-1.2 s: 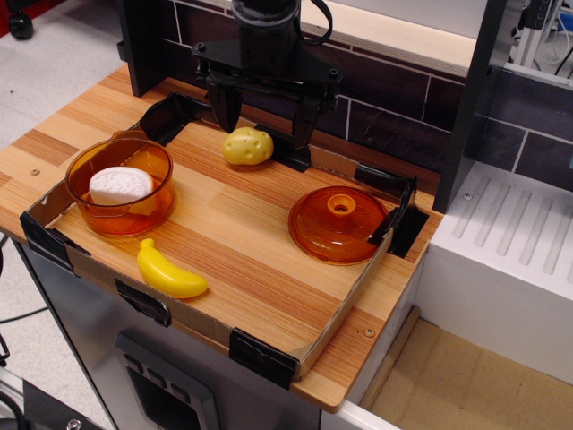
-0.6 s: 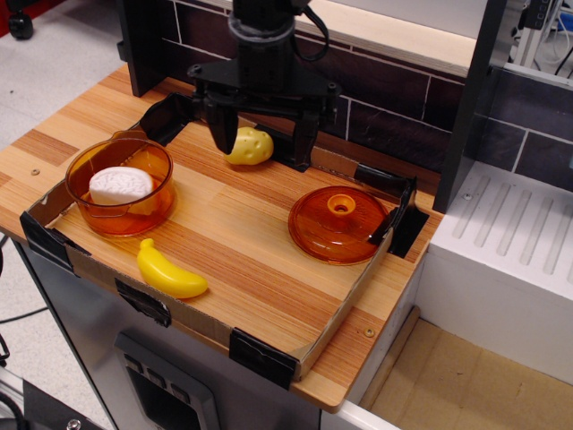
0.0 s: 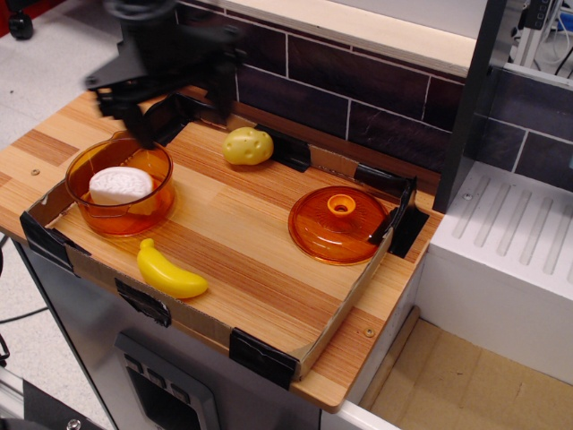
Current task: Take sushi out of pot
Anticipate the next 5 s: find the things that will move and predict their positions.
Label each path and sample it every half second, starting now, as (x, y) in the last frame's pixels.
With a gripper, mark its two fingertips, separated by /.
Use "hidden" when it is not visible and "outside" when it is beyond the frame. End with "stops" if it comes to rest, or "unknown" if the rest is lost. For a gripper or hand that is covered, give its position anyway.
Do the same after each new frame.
white and orange toy sushi: (123, 191) (123, 191) (123, 191) (123, 191) (129, 192) (131, 195) (115, 167) (145, 135) (211, 138) (233, 174) (227, 191)
black robot gripper: (148, 147)/(223, 121) (71, 156)/(126, 115) (75, 172)/(124, 131) (101, 191)/(146, 151) (113, 209)/(159, 171) (116, 217)/(155, 190) (100, 188)/(136, 162) (128, 159)/(167, 132) (193, 162)/(233, 138) (218, 194)/(257, 173) (214, 210)/(251, 190)

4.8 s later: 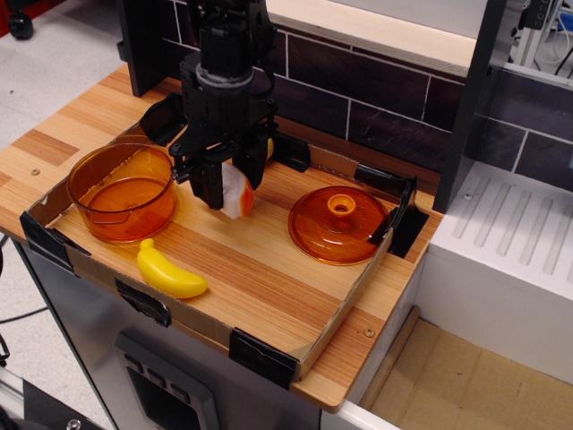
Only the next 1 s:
black robot gripper: (215, 209)/(252, 189) (213, 209)/(252, 187) (209, 177)/(258, 144)

